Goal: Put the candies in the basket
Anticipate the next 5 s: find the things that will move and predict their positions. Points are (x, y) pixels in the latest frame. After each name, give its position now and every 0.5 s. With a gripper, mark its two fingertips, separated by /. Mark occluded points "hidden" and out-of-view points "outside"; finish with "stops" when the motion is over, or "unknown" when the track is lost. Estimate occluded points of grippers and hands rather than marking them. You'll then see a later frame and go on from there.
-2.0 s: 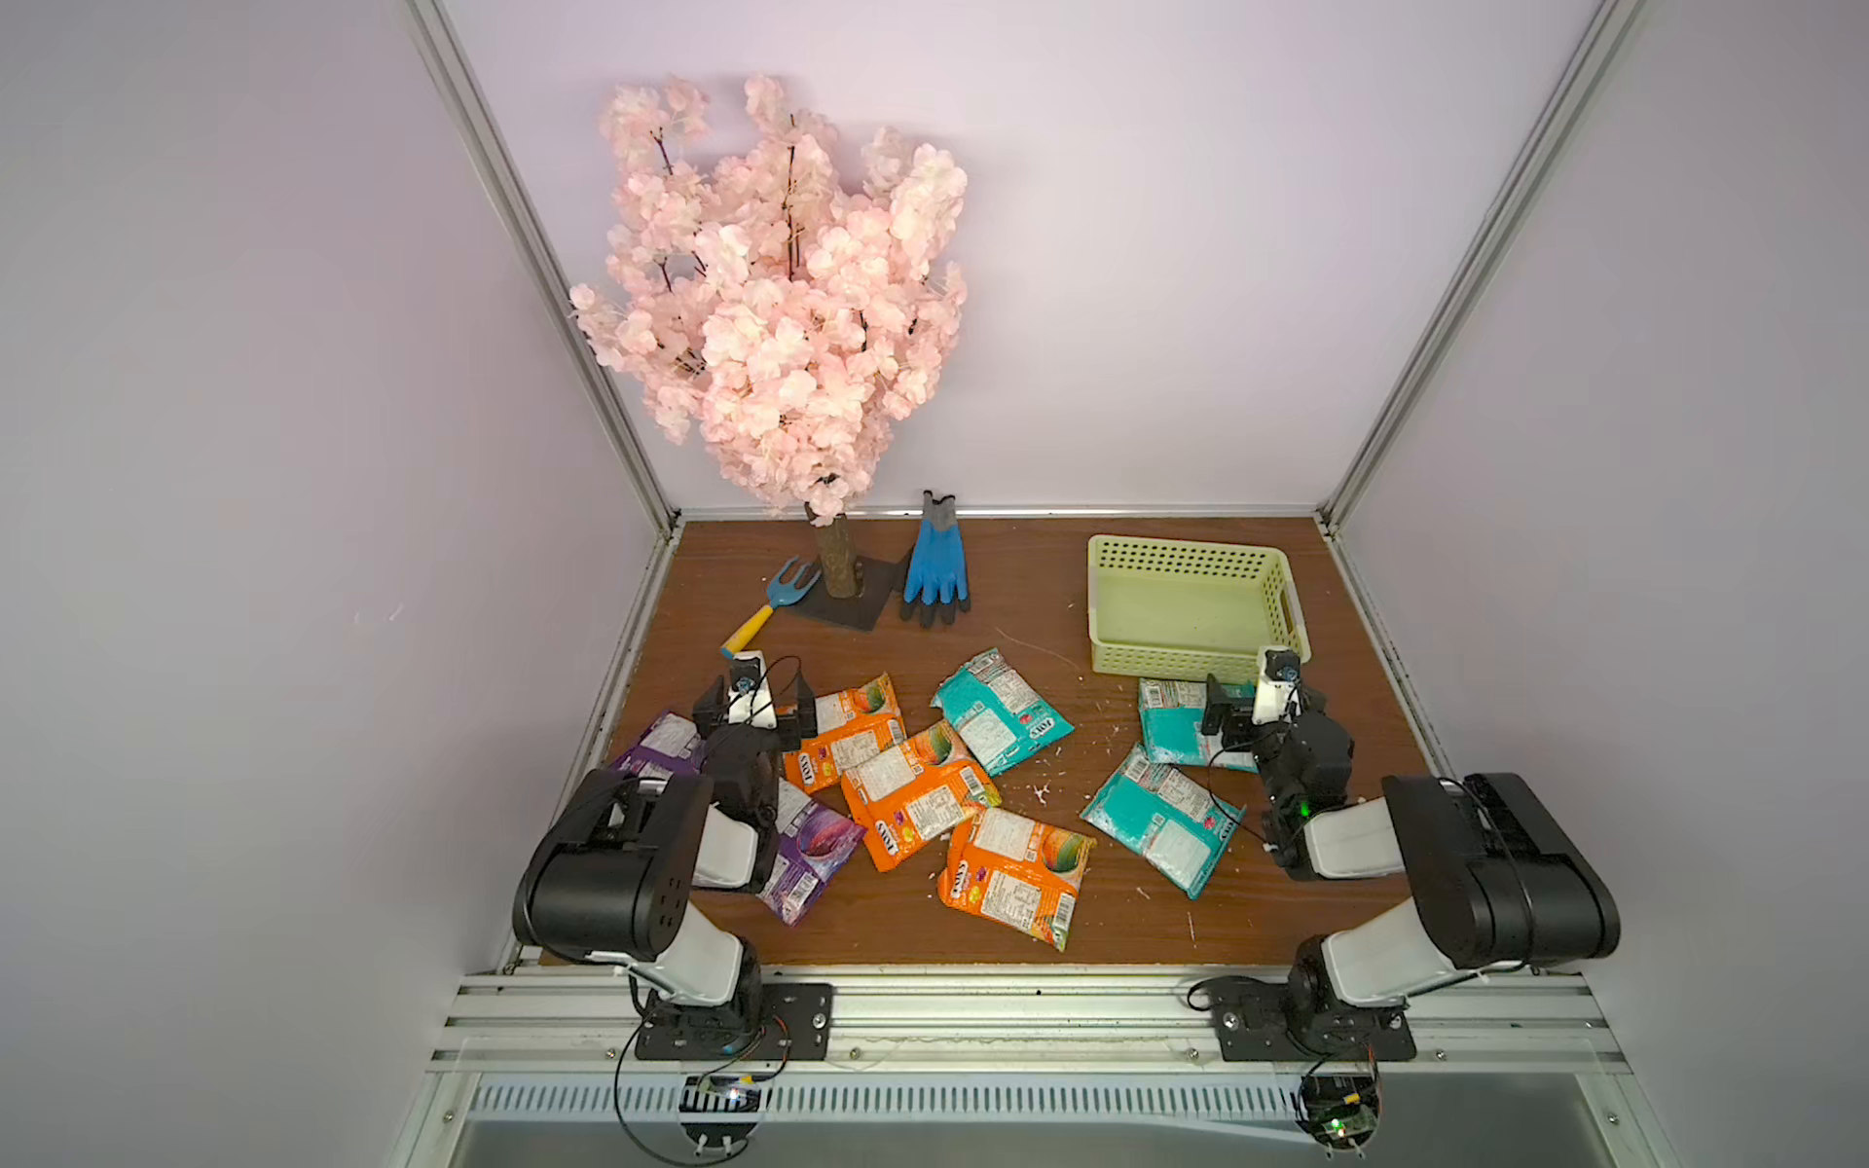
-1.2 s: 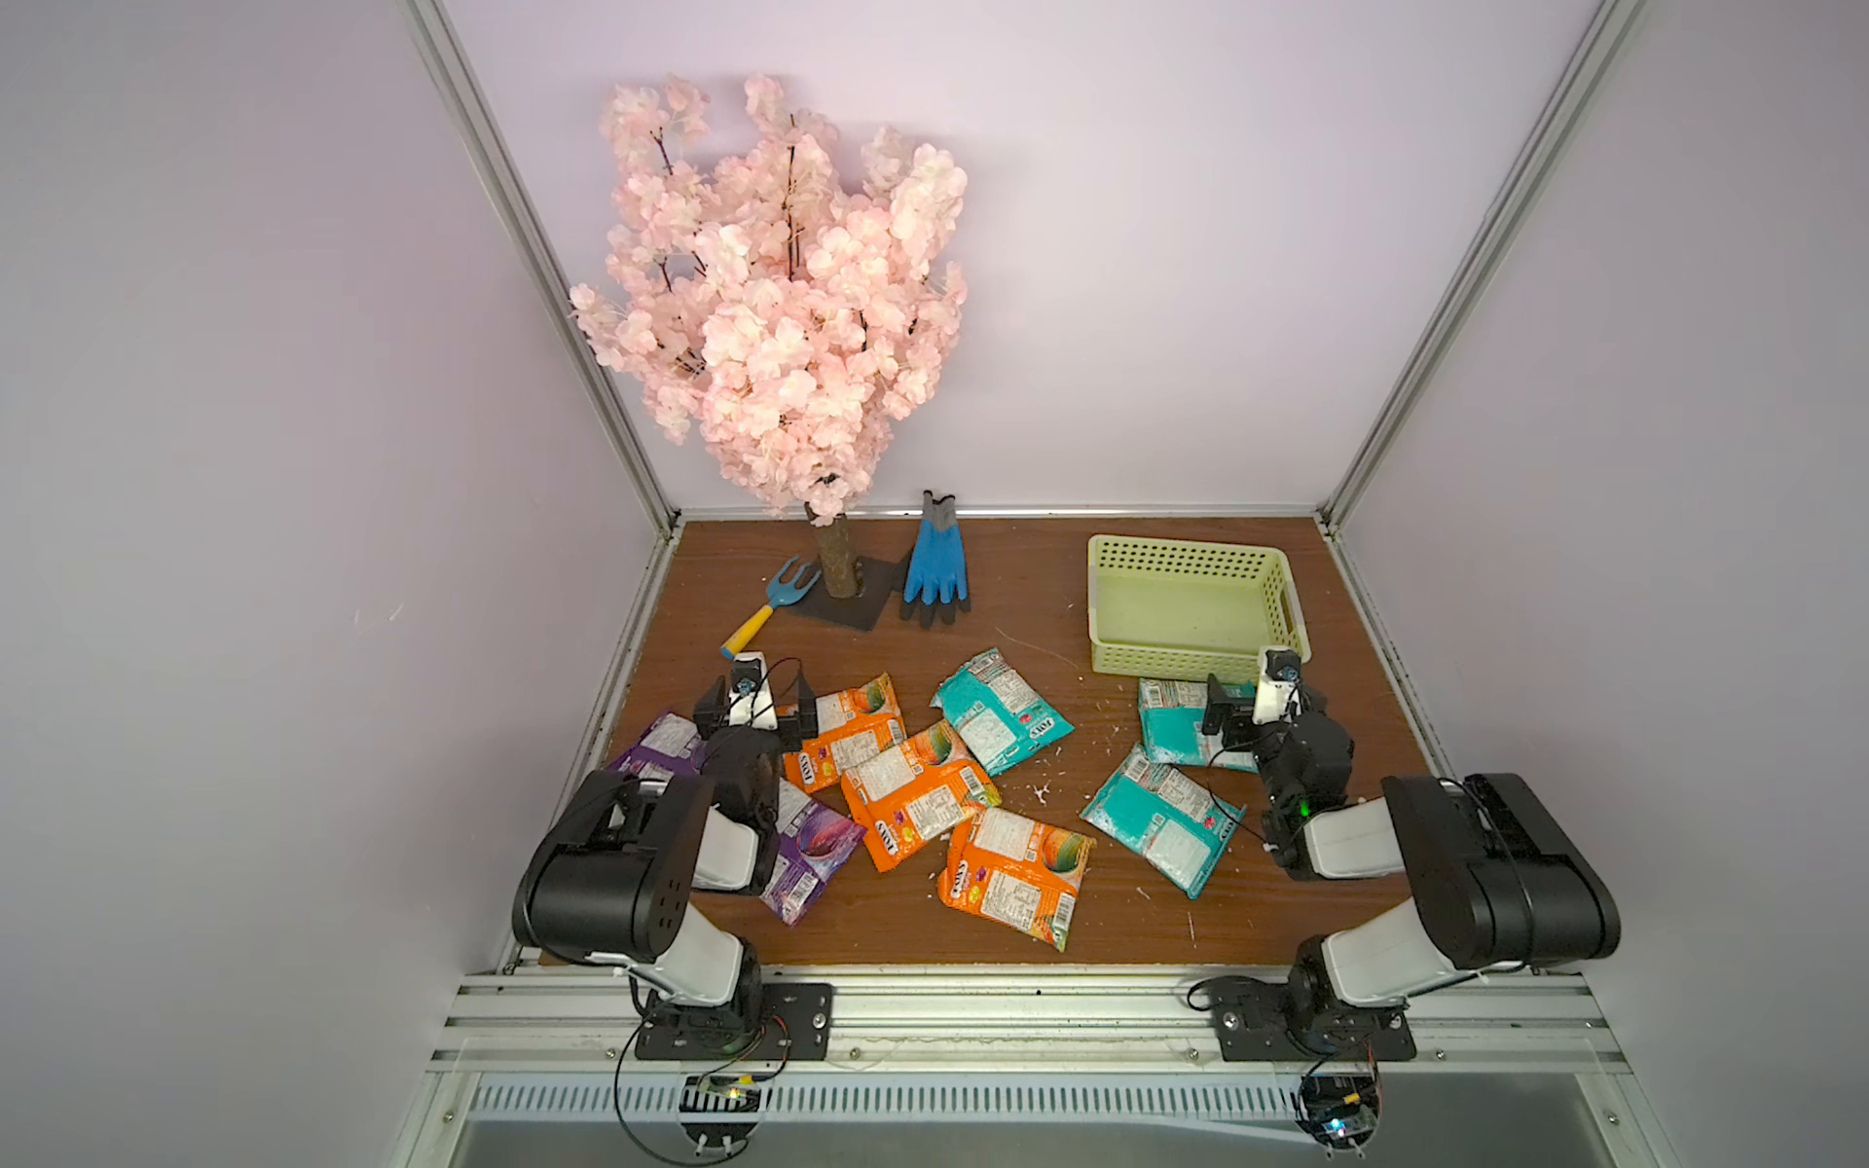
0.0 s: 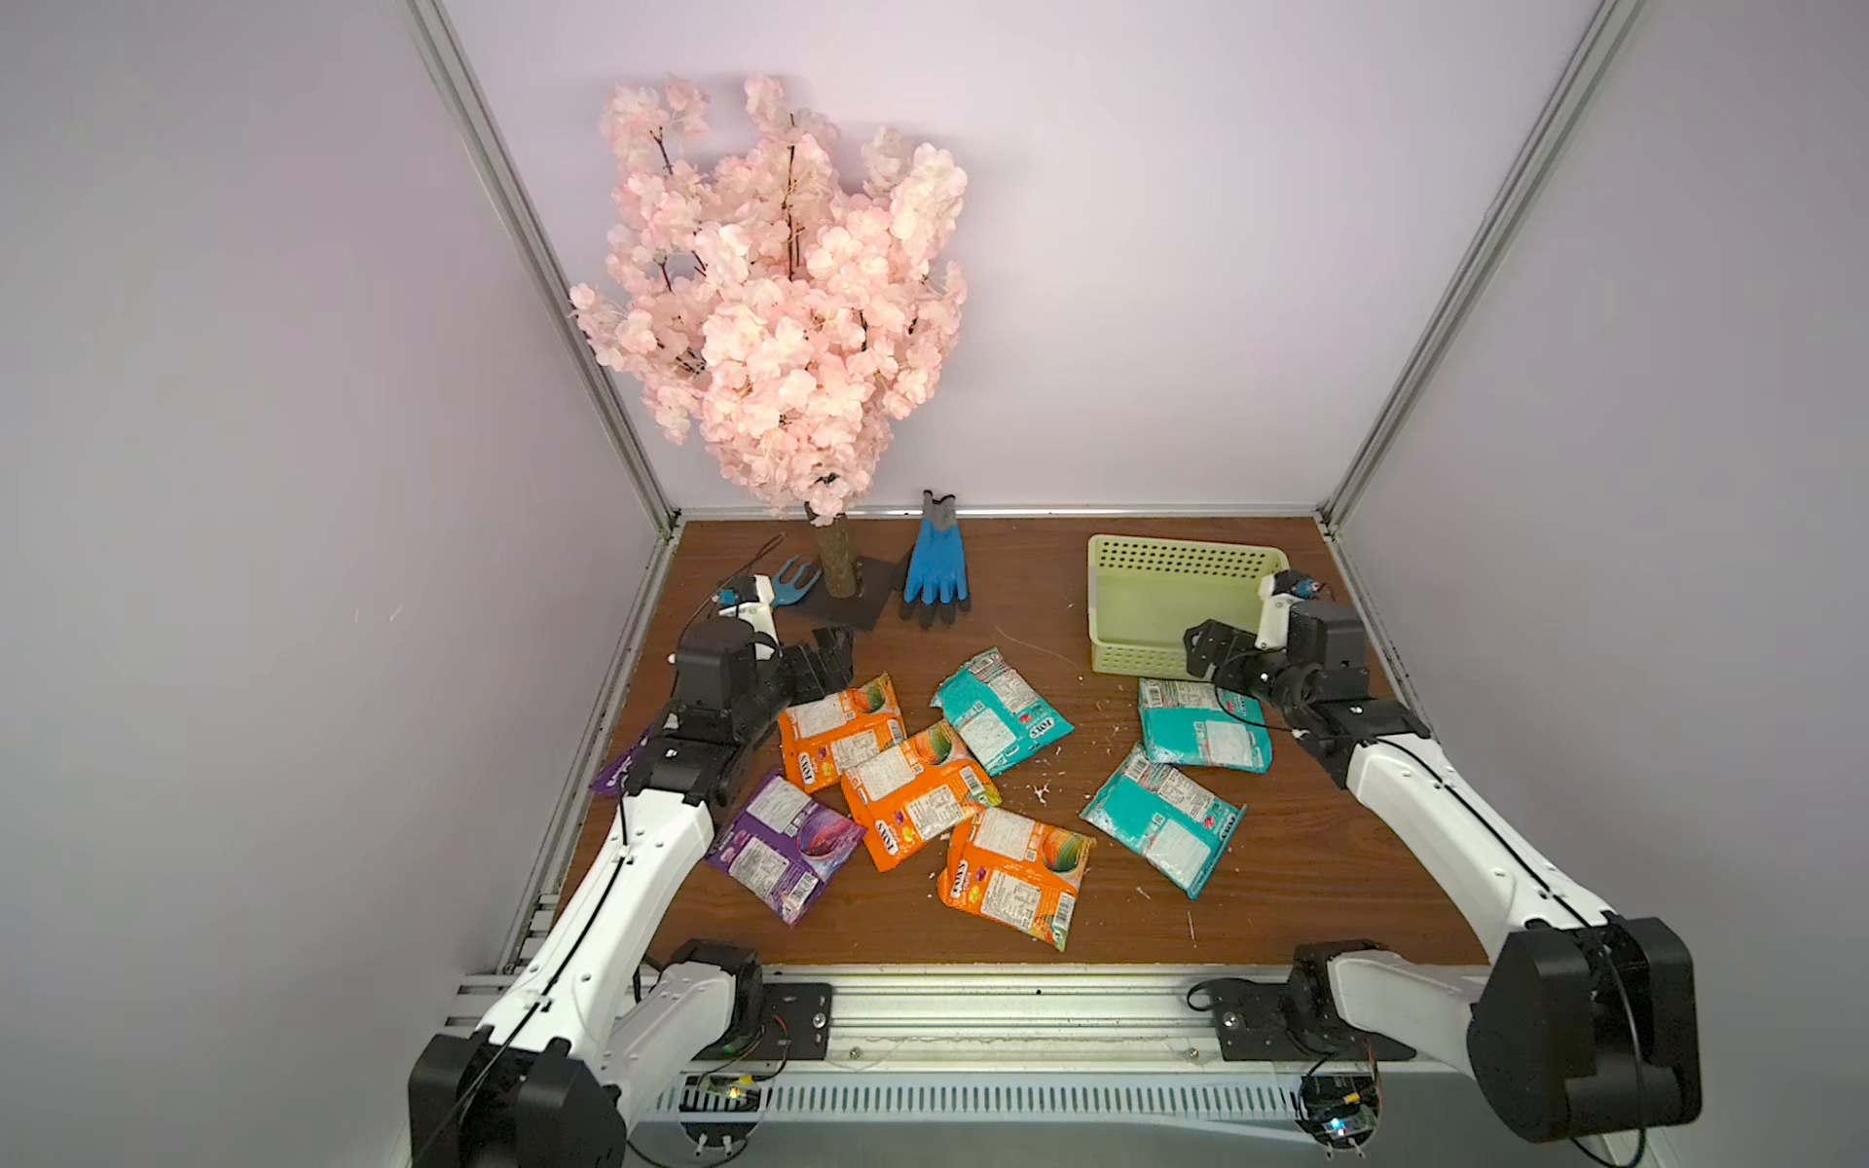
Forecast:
teal candy bag: (1002, 710) (1002, 710) (1002, 710) (1002, 710) (1002, 710) (1009, 710) (1036, 719) (1050, 636) (1122, 591) (1146, 592) (1142, 613)
robot's left gripper: (787, 646)/(851, 630) (889, 709)/(919, 705) (947, 707)/(967, 706) (955, 717)/(972, 717) (950, 719)/(969, 719) (949, 717)/(971, 718) (909, 630)/(972, 637) (891, 678)/(954, 693) (892, 701)/(953, 730) stops
robot's right gripper: (1185, 634)/(1247, 653) (1054, 750)/(1094, 701) (1036, 781)/(1037, 745) (1038, 768)/(1034, 743) (1027, 753)/(1023, 734) (1020, 740)/(1020, 739) (1026, 691)/(1026, 690) (1077, 613)/(1078, 612) (1165, 563)/(1165, 562) (1173, 568)/(1173, 567) (1157, 599)/(1157, 598)

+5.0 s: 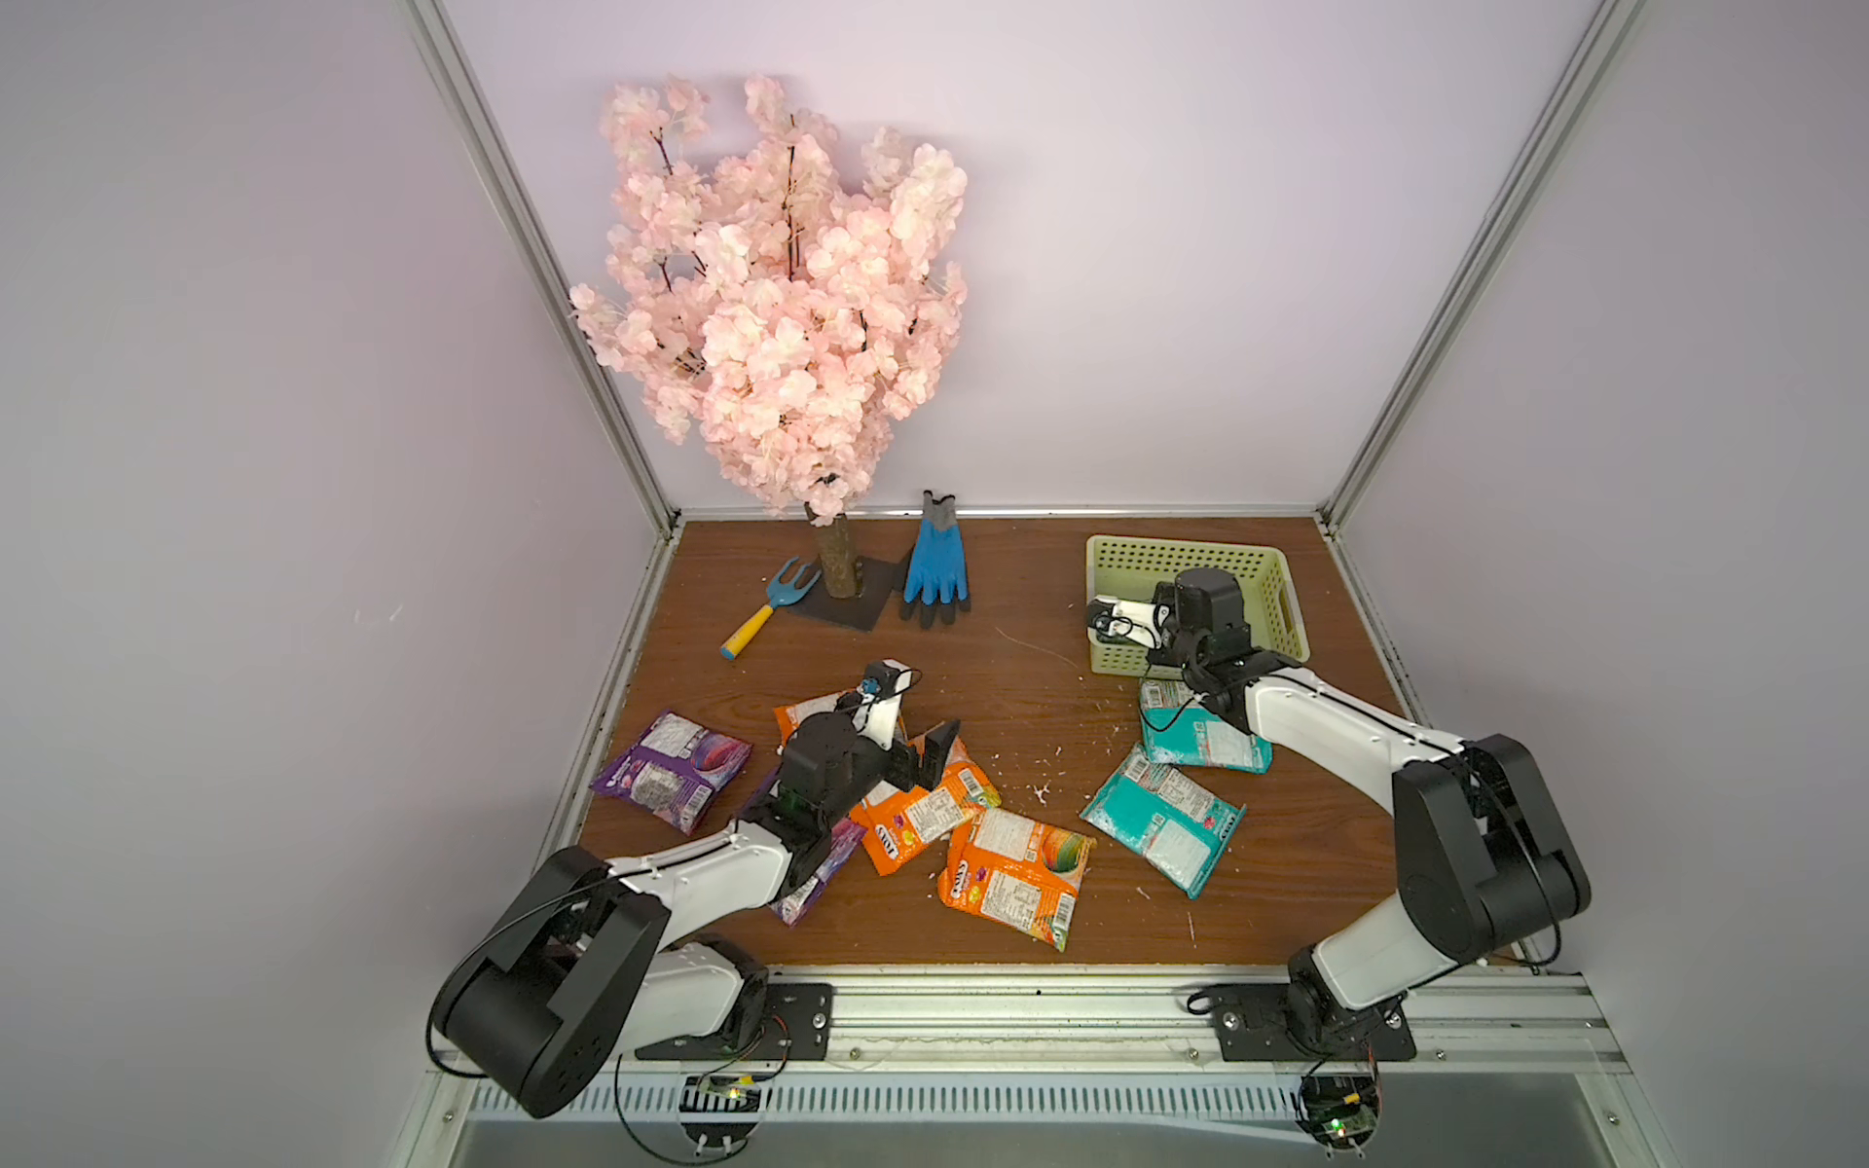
orange candy bag: (1013, 873) (1013, 873) (1013, 873) (1013, 873) (1013, 873) (1013, 873) (1013, 873) (1014, 873) (1015, 873) (1016, 873) (1034, 836)
robot's left gripper: (898, 692)/(958, 724) (896, 691)/(957, 723) (894, 691)/(956, 722) (892, 693)/(953, 723) (878, 686)/(942, 712) (874, 697)/(938, 719) (882, 694)/(944, 709) (915, 715)/(952, 721) (930, 815)/(955, 818) (942, 857)/(967, 858) (974, 839)/(976, 838)
robot's right gripper: (1157, 599)/(1157, 598) (1137, 575)/(1138, 572) (1130, 593)/(1137, 577) (1139, 567)/(1158, 544) (1160, 544)/(1184, 541) (1139, 579)/(1167, 583) (1139, 581)/(1166, 583) (1151, 589)/(1178, 592) (1054, 765)/(1080, 758) (1080, 741)/(1110, 733) (1081, 732)/(1112, 719)

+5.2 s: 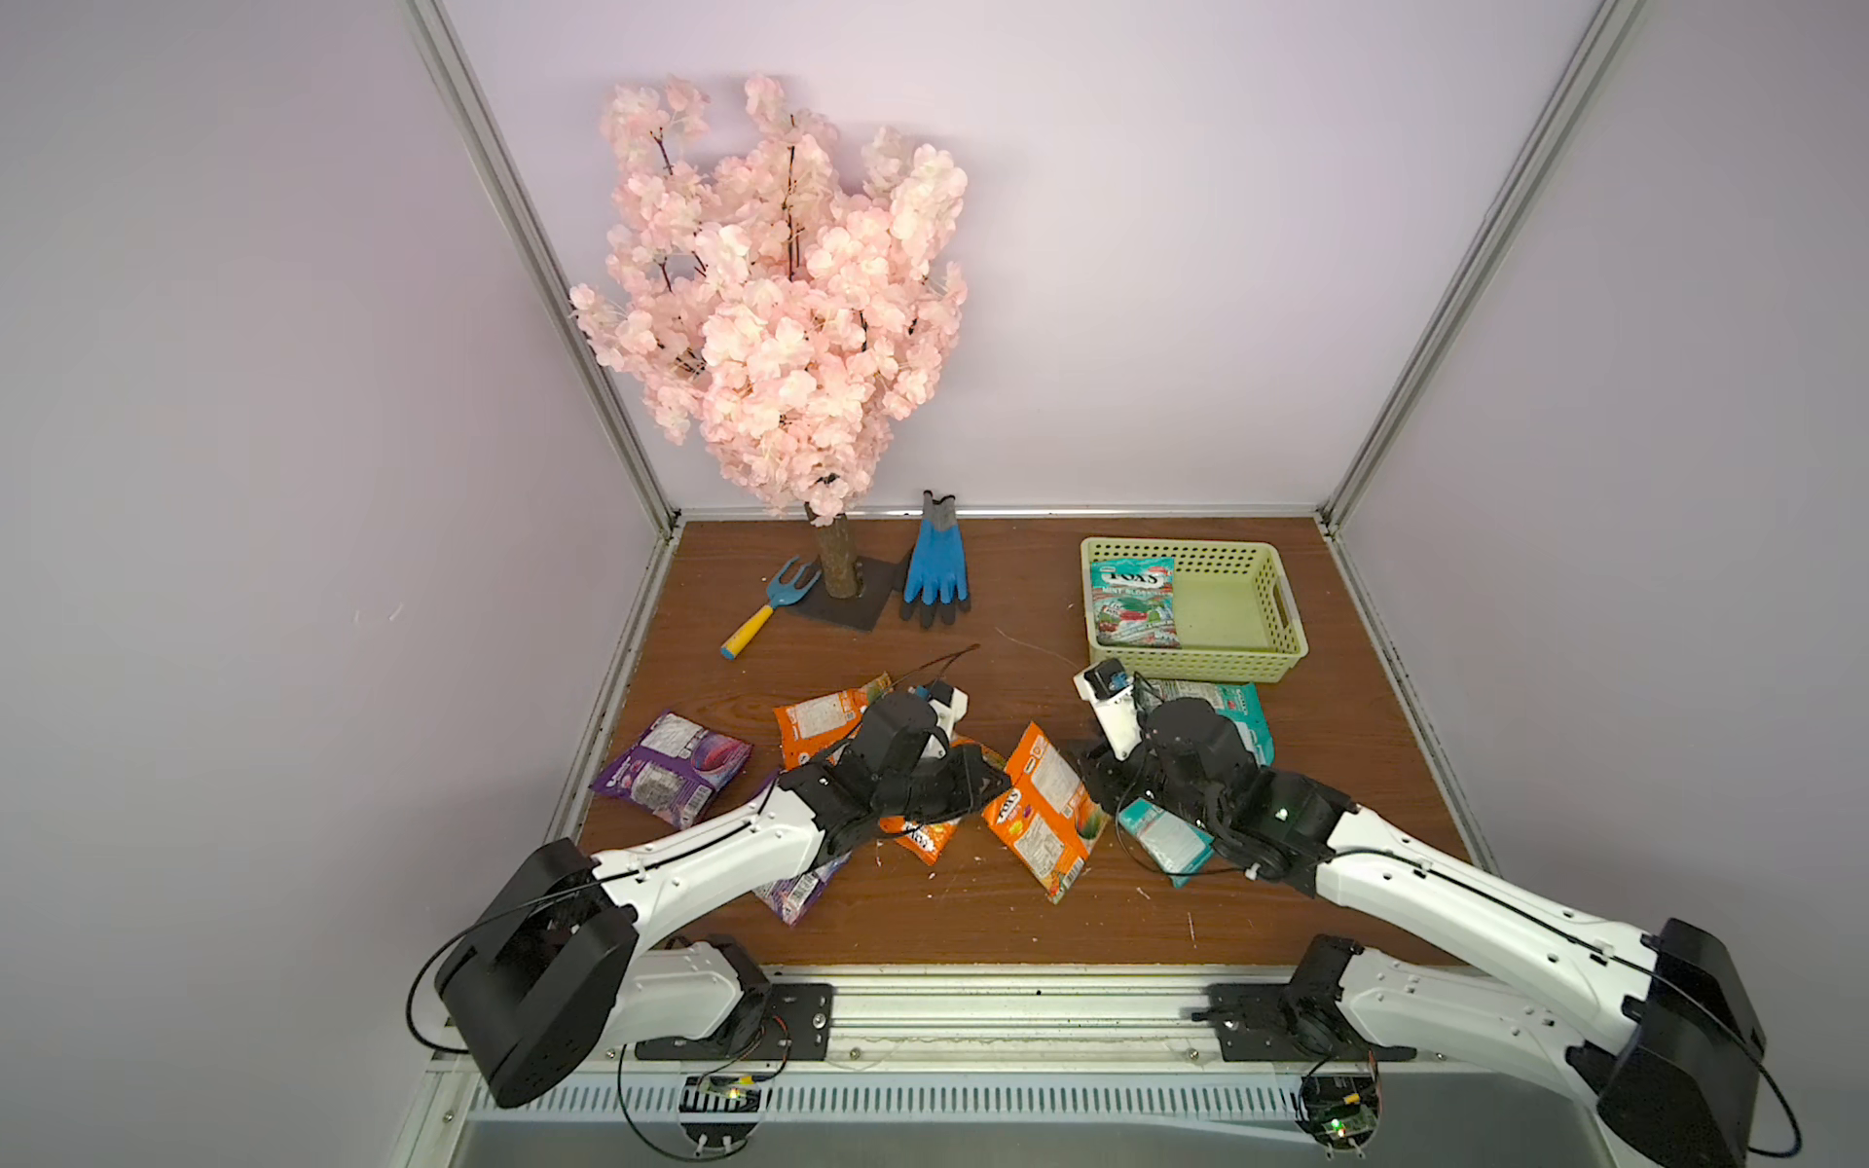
orange candy bag: (1046, 812) (1005, 718) (1002, 715) (1013, 715) (1080, 657) (1144, 608) (1183, 591) (1203, 594) (1218, 596) stops
robot's left gripper: (1005, 781)/(1006, 780) (1015, 683)/(1016, 682) (1010, 684)/(1012, 683) (1007, 681)/(1009, 676) (914, 616)/(976, 601) (895, 651)/(964, 664) (899, 649)/(968, 663) (906, 649)/(974, 663) (908, 647)/(976, 661) (905, 654)/(973, 666) (901, 698)/(951, 702)
robot's right gripper: (1057, 744)/(1087, 722) (1019, 759)/(1049, 724) (999, 729)/(1026, 703) (1022, 699)/(1023, 698) (1092, 641)/(1093, 640) (1159, 550)/(1160, 549) (1199, 552)/(1200, 551) (1220, 549)/(1221, 549) (1243, 558)/(1244, 558) (1226, 568)/(1250, 559) (1166, 569)/(1194, 565)

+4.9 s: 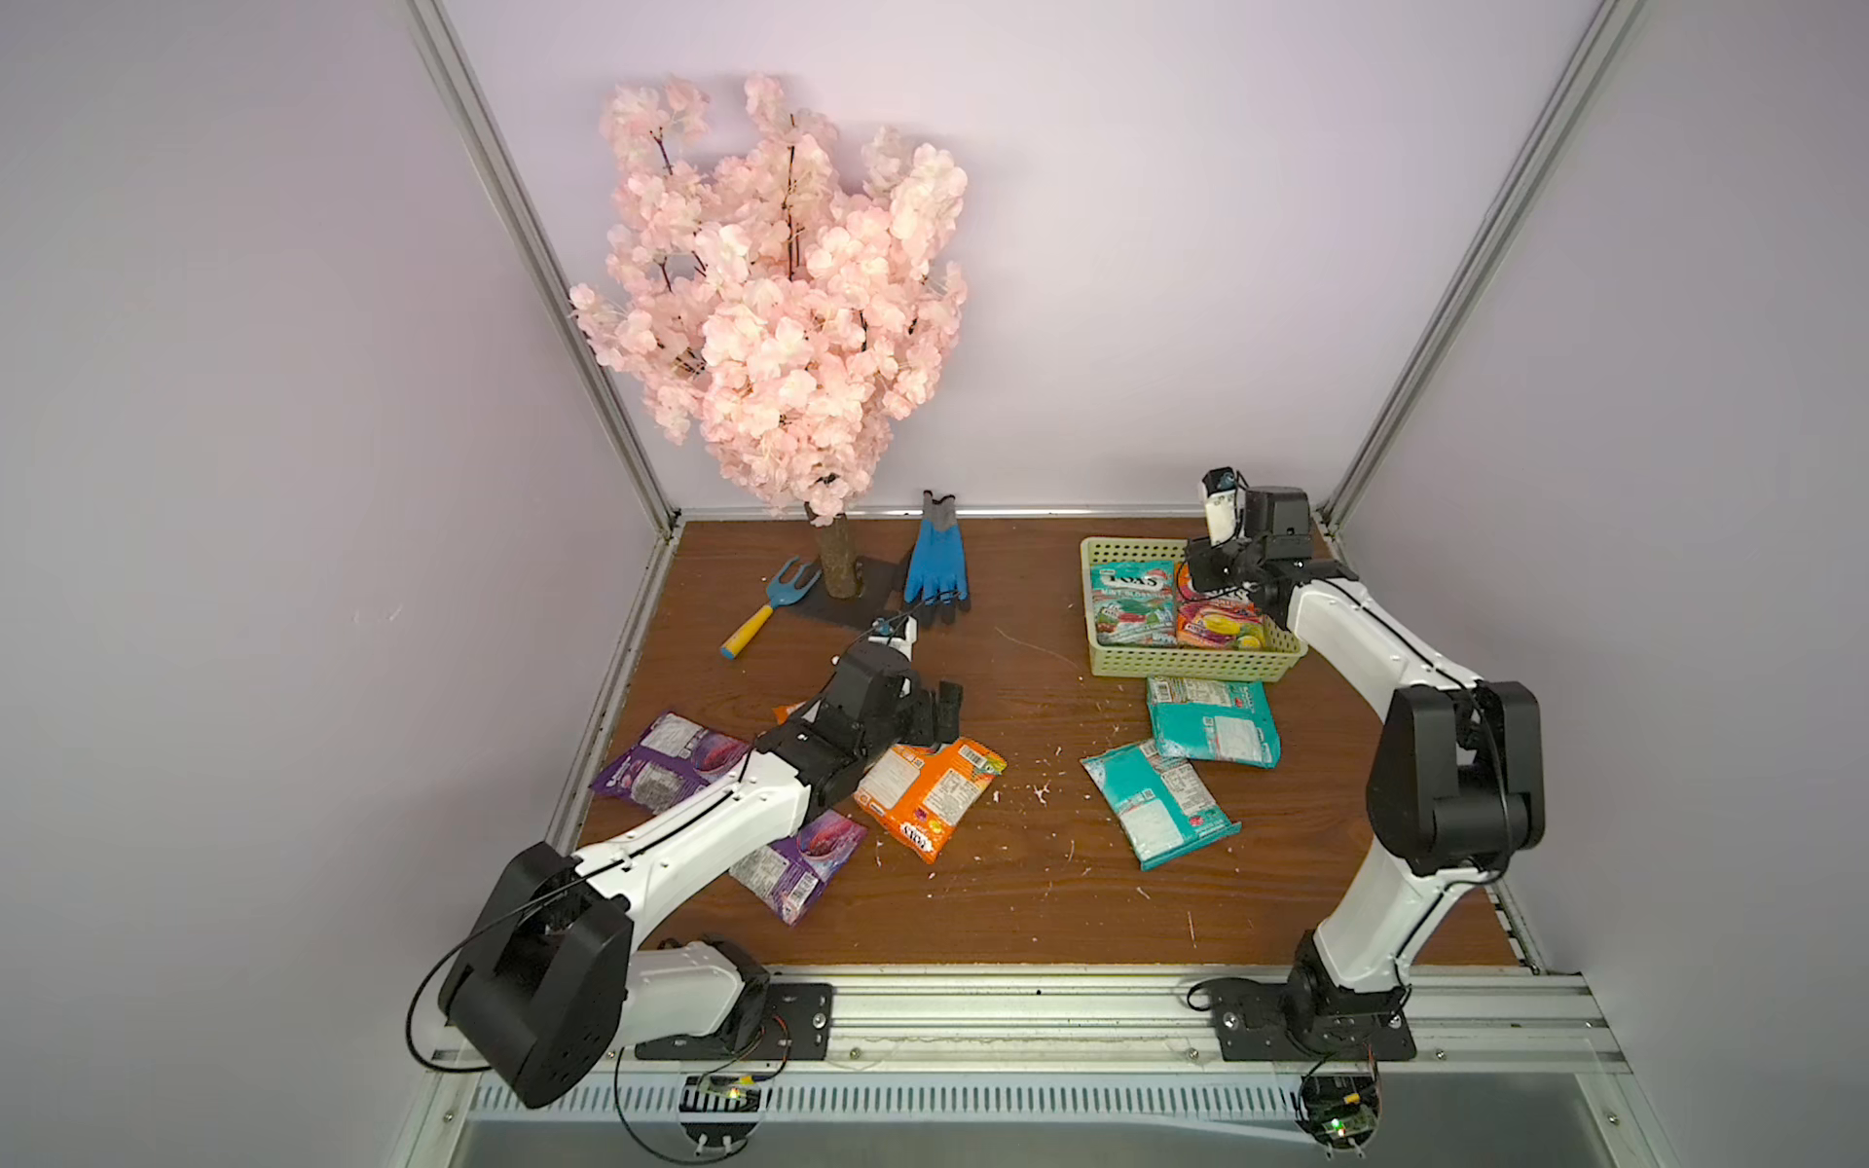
orange candy bag: (929, 788) (929, 788) (929, 788) (929, 781) (930, 777) (935, 757) (978, 707) (1076, 627) (1140, 568) (1142, 586) (1139, 590)
robot's left gripper: (892, 684)/(958, 690) (840, 744)/(888, 731) (839, 784)/(866, 763) (846, 794)/(868, 775) (847, 794)/(868, 775) (837, 741)/(870, 719) (843, 676)/(899, 660) (885, 688)/(945, 697) (894, 685)/(952, 704) (923, 695)/(979, 725) (923, 695)/(978, 725)
robot's right gripper: (1187, 550)/(1216, 544) (1067, 665)/(1092, 656) (928, 814)/(944, 785) (888, 863)/(896, 834) (904, 835)/(908, 822) (938, 785)/(938, 784) (999, 705)/(999, 704) (1086, 611)/(1087, 610) (1153, 540)/(1154, 538) (1153, 572)/(1154, 571) (1157, 558)/(1158, 557)

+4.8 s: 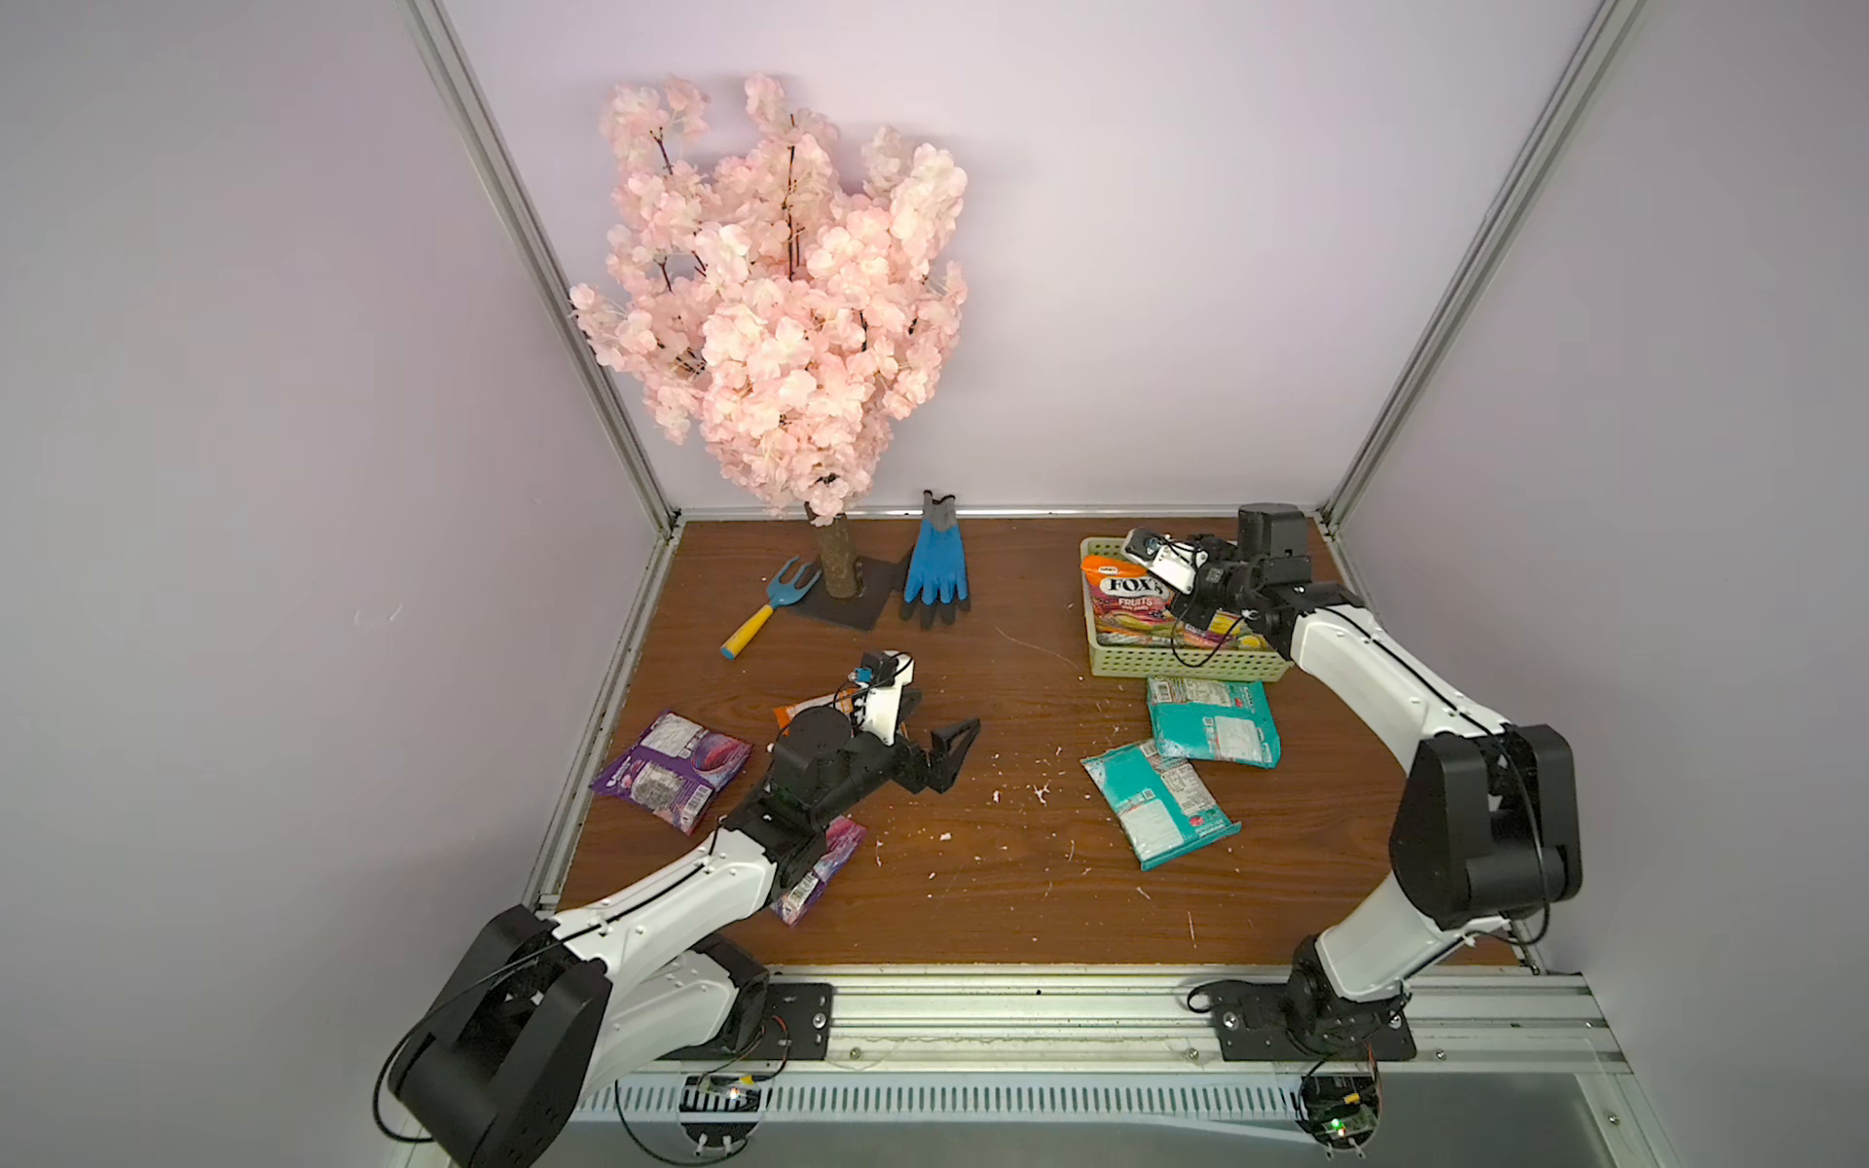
robot's left gripper: (923, 695)/(979, 725) (922, 695)/(977, 724) (921, 696)/(977, 724) (919, 696)/(976, 724) (918, 695)/(975, 721) (914, 692)/(971, 717) (913, 693)/(971, 718) (913, 694)/(971, 719) (906, 700)/(965, 719) (972, 717)/(1010, 734) (1056, 761)/(1079, 799)
robot's right gripper: (1152, 569)/(1153, 568) (1147, 562)/(1147, 561) (1128, 572)/(1128, 571) (1124, 555)/(1144, 537) (1156, 568)/(1193, 565) (1147, 594)/(1161, 593) (1150, 565)/(1153, 564) (1153, 588)/(1158, 588) (1145, 589)/(1171, 586) (1162, 673)/(1192, 684) (1212, 785)/(1241, 811)

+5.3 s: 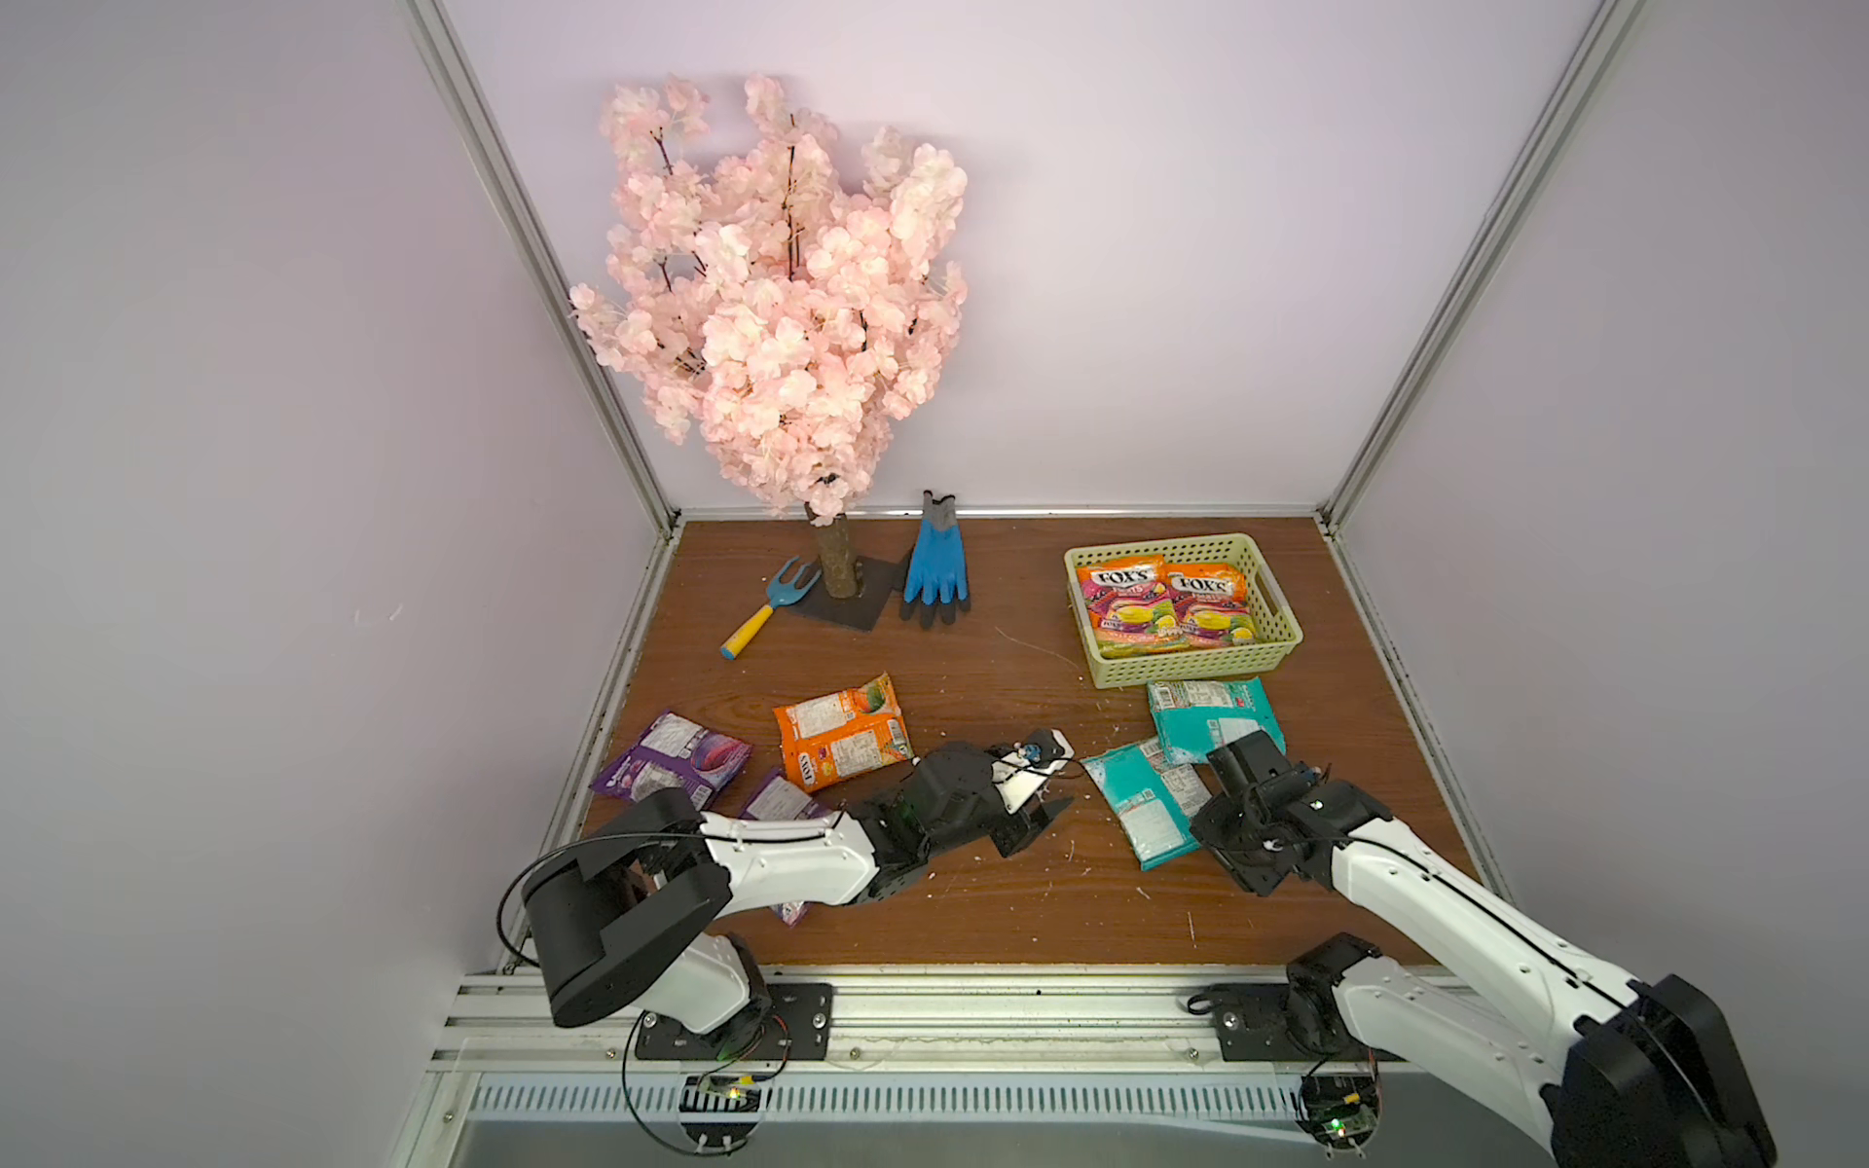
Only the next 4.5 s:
teal candy bag: (1162, 803) (1157, 800) (1217, 776) (1228, 663) (1230, 617) (1225, 611) (1212, 610) stops
robot's left gripper: (1045, 759)/(1070, 800) (1029, 755)/(1062, 804) (1003, 733)/(1056, 792) (982, 732)/(1040, 788) (972, 729)/(1031, 784) (969, 729)/(1028, 783) (969, 731)/(1028, 785) (961, 734)/(1020, 787) (946, 727)/(1010, 774) (959, 706)/(1022, 739)
robot's right gripper: (1203, 831)/(1228, 859) (1202, 839)/(1203, 840) (1232, 730)/(1233, 731) (1250, 621)/(1250, 622) (1269, 558)/(1270, 559) (1254, 570)/(1255, 571) (1237, 585)/(1238, 586) (1215, 566)/(1217, 572) (1210, 529)/(1236, 563) (1203, 608)/(1250, 633)

